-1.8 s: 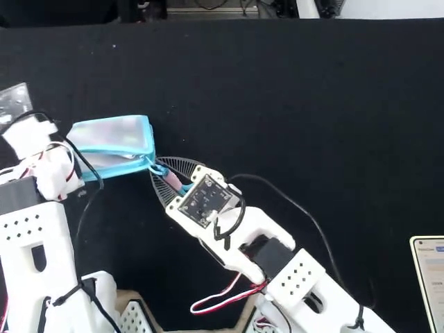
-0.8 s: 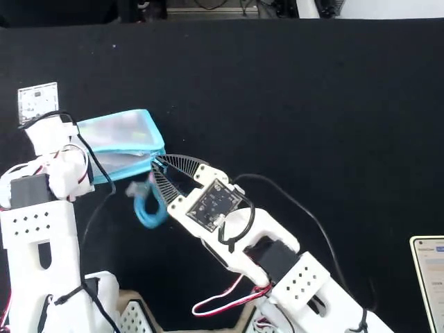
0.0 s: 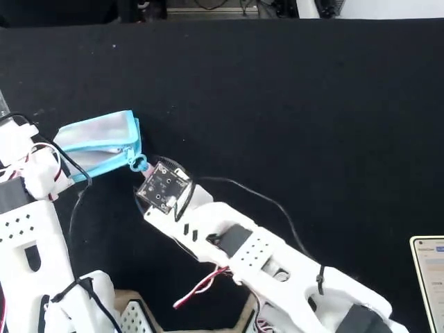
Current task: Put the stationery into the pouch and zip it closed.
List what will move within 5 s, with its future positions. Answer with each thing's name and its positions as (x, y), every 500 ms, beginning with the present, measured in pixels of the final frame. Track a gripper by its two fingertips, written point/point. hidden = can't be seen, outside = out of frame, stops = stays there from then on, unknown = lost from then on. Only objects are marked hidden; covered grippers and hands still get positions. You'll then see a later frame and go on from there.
translucent pouch with blue zipper: (96, 145) (96, 144) (95, 147) (96, 147) (99, 147) (104, 147) (106, 148) (108, 149) (104, 142) (99, 133) (104, 147)
left gripper: (53, 154)/(56, 156) (53, 154)/(56, 156) (50, 155)/(54, 157) (52, 155)/(55, 157) (56, 154)/(60, 156) (62, 152)/(67, 154) (63, 153)/(71, 157) (64, 156)/(81, 164) (59, 163)/(84, 166) (53, 171)/(84, 167) (60, 177)/(95, 172)
right gripper: (135, 186)/(151, 155) (123, 172)/(146, 143) (123, 170)/(140, 150) (127, 172)/(141, 157) (130, 176)/(142, 161) (134, 179)/(145, 163) (139, 177)/(146, 161) (142, 167)/(149, 153) (139, 150)/(147, 137) (134, 131)/(143, 119) (142, 112)/(152, 101)

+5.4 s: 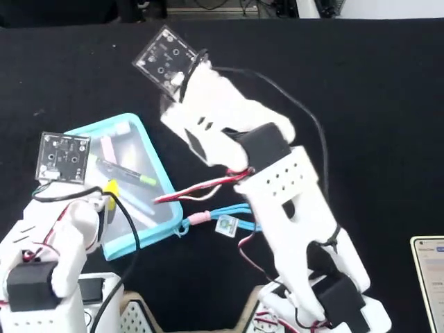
translucent pouch with blue zipper: (121, 186) (121, 186) (121, 186) (121, 186) (121, 186) (120, 182) (119, 163) (120, 137) (110, 129) (97, 135) (105, 122)
left gripper: (80, 179)/(115, 179) (52, 167)/(84, 158) (49, 165)/(79, 158) (44, 171)/(73, 164) (33, 175)/(61, 166) (29, 176)/(57, 167) (28, 176)/(56, 167) (24, 172)/(51, 163) (36, 165)/(65, 157) (59, 153)/(91, 148) (61, 144)/(93, 142)
right gripper: (162, 97)/(175, 86) (177, 182)/(183, 163) (179, 219)/(181, 193) (181, 228)/(182, 199) (183, 227)/(183, 209) (179, 214)/(181, 206) (164, 174)/(168, 166) (152, 136)/(156, 129) (132, 126)/(136, 118) (112, 143)/(115, 135) (111, 140)/(114, 132)

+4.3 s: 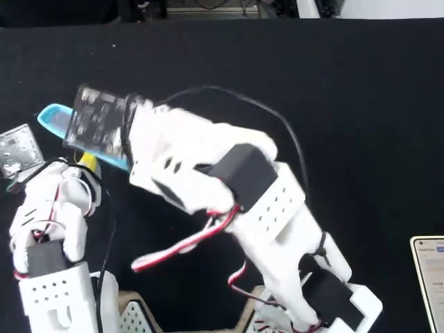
translucent pouch with blue zipper: (94, 140) (102, 127) (109, 114) (112, 120) (116, 128) (130, 121) (137, 117) (137, 118) (126, 117) (122, 119) (135, 131)
left gripper: (59, 157)/(90, 150) (60, 148)/(92, 144) (62, 139)/(95, 138) (89, 154)/(130, 159) (111, 168)/(160, 177) (84, 161)/(132, 158) (82, 156)/(129, 152) (104, 153)/(151, 157) (106, 153)/(133, 154) (109, 162)/(118, 163) (121, 170)/(129, 174)
right gripper: (112, 144)/(116, 137) (111, 141)/(115, 134) (110, 138)/(113, 130) (114, 133)/(118, 126) (120, 128)/(124, 120) (125, 123)/(128, 115) (127, 120)/(131, 112) (127, 121)/(130, 113) (126, 122)/(129, 114) (144, 133)/(148, 126) (174, 129)/(180, 123)

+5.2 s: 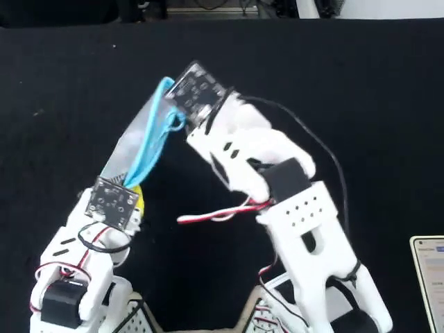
translucent pouch with blue zipper: (140, 136) (138, 141) (136, 146) (137, 145) (132, 123) (136, 121) (149, 136) (162, 150) (166, 156) stops
left gripper: (128, 173)/(135, 178) (130, 174)/(137, 179) (133, 174)/(139, 180) (136, 170)/(142, 176) (129, 149)/(137, 155) (126, 146)/(145, 153) (125, 145)/(156, 152) (122, 136)/(159, 141) (123, 143)/(155, 147) (100, 168)/(114, 171) (81, 173)/(89, 176)
right gripper: (186, 122)/(192, 116) (200, 106)/(206, 100) (214, 89)/(220, 84) (223, 83)/(231, 77) (221, 91)/(243, 78) (223, 120)/(252, 102) (229, 145)/(256, 129) (235, 160)/(259, 146) (240, 166)/(262, 155) (240, 164)/(254, 159) (235, 170)/(244, 167)

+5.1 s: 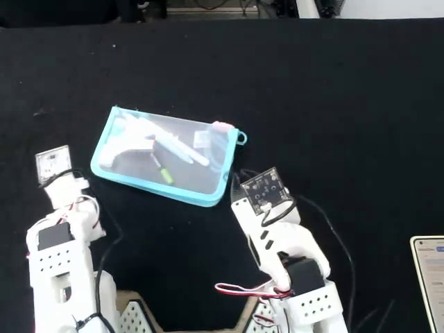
left gripper: (78, 173)/(85, 176) (79, 181)/(85, 183) (80, 188)/(85, 190) (80, 192)/(85, 194) (80, 191)/(85, 194) (80, 191)/(85, 194) (83, 193)/(88, 196) (87, 196)/(92, 198) (95, 198)/(100, 200) (95, 198)/(100, 200) (90, 198)/(94, 200)
right gripper: (234, 172)/(242, 169) (240, 187)/(248, 184) (247, 201)/(253, 198) (250, 210)/(257, 207) (262, 206)/(268, 204) (297, 200)/(304, 199) stops

